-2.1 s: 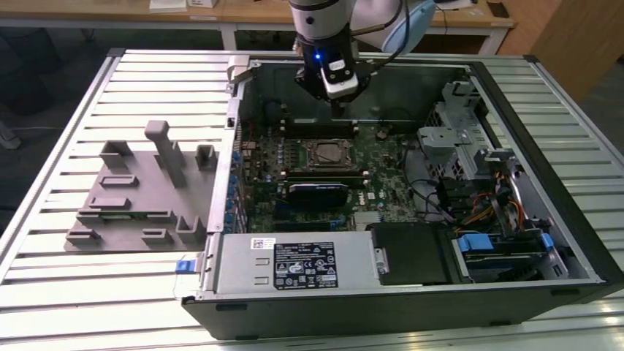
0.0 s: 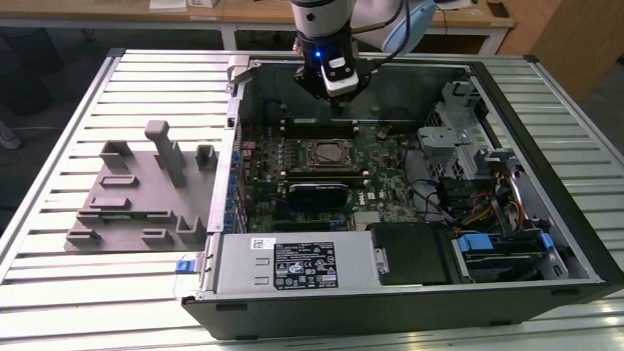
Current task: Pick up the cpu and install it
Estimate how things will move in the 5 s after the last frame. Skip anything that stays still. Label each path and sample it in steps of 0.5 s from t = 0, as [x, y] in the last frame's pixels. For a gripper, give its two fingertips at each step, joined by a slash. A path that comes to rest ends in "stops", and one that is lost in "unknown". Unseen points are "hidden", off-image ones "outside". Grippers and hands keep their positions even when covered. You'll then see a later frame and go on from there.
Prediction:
gripper: [337, 117]/[337, 117] [336, 118]/[336, 118] [334, 120]/[334, 120] [335, 122]/[335, 122] [336, 126]/[336, 125] [335, 130]/[335, 130] [334, 133]/[334, 133] [333, 136]/[333, 135] [333, 140]/[333, 140] stops

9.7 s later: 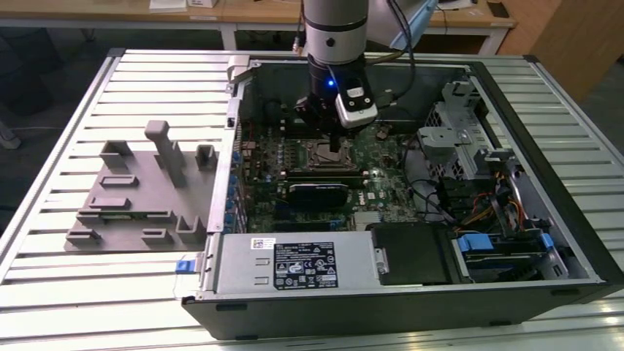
gripper: [334, 153]/[334, 153] [332, 156]/[332, 156] [329, 157]/[329, 157] [327, 158]/[327, 158] [324, 160]/[324, 160] [322, 160]/[322, 160] [321, 161]/[321, 161] [319, 162]/[319, 162] stops

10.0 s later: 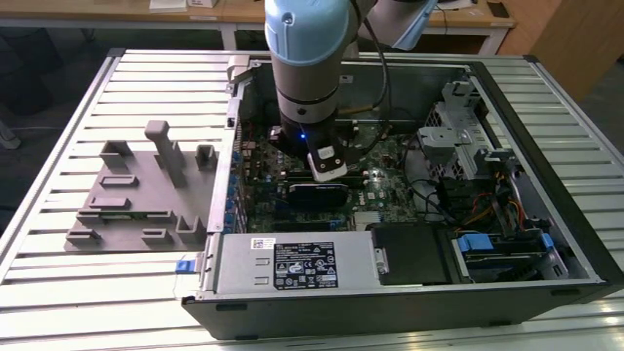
gripper: [309, 168]/[308, 168] [308, 168]/[307, 168] [306, 168]/[306, 168] [306, 168]/[306, 168] [306, 169]/[306, 169] [306, 169]/[306, 168] [306, 165]/[306, 165] [307, 160]/[306, 160] [307, 156]/[307, 156] [307, 152]/[307, 152] [311, 151]/[310, 151]

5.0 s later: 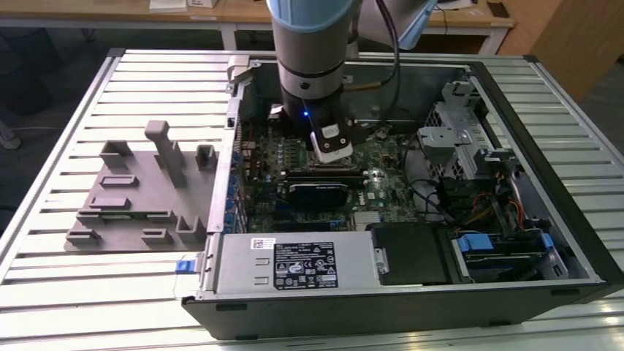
gripper: [311, 151]/[310, 151] [314, 151]/[314, 151] [317, 151]/[316, 151] [318, 153]/[318, 153] [318, 156]/[318, 156] [319, 158]/[318, 158] [317, 161]/[317, 161] [315, 162]/[314, 162] [313, 164]/[313, 164] stops

